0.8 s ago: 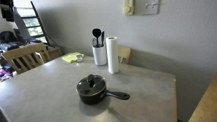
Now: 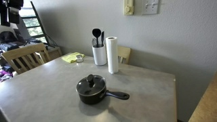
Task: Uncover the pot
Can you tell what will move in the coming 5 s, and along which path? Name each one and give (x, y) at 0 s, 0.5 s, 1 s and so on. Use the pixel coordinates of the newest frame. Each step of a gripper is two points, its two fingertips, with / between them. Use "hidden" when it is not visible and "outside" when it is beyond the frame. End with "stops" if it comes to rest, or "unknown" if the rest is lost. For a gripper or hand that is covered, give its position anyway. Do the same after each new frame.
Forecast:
gripper: (15, 23)/(7, 25) (23, 24)/(14, 26) (61, 45)/(48, 45) (75, 66)/(57, 65) (77, 71)/(60, 68) (90, 75)/(73, 75) (94, 82)/(78, 81) (97, 81)/(82, 80) (97, 81)/(82, 81) (96, 82)/(87, 82) (95, 81)/(89, 81)

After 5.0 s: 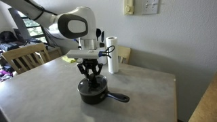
glass lid with black knob: (93, 85) (84, 80) (70, 77) (63, 79) (63, 78) (64, 77) (67, 78) (70, 78) (70, 79) (70, 81) (70, 83)
gripper: (95, 81)/(89, 81) (90, 75)/(84, 75) (73, 74)/(68, 73) (63, 76)/(59, 74) (64, 78)/(63, 76) (64, 75)/(64, 73) (66, 76)/(66, 74) (70, 76)/(69, 74) (69, 81)/(67, 76) (64, 75)/(62, 73) (57, 69)/(56, 67)

